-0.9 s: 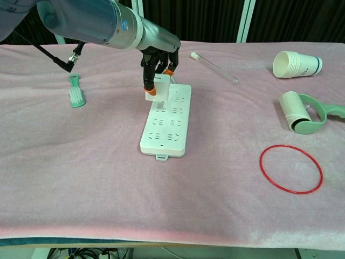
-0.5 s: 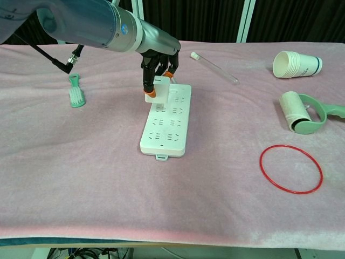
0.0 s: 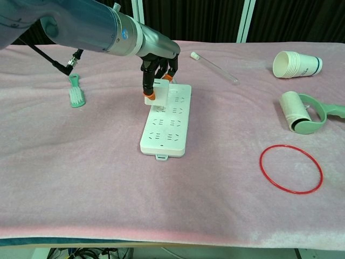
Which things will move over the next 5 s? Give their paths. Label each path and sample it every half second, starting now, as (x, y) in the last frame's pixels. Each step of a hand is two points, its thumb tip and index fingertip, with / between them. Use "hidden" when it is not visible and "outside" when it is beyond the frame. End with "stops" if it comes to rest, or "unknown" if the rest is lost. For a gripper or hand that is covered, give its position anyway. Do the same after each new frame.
white charger plug: (157, 93) (157, 94) (159, 96) (159, 98) (159, 101) stops
robot hand with orange fingertips: (153, 99)/(165, 80) (153, 100)/(165, 82) (154, 102)/(166, 85) (155, 104)/(167, 87) (155, 107)/(169, 91) (157, 111)/(171, 95) (160, 114)/(172, 100) (156, 113)/(175, 95) (80, 90)/(112, 60) (24, 73)/(65, 36) outside

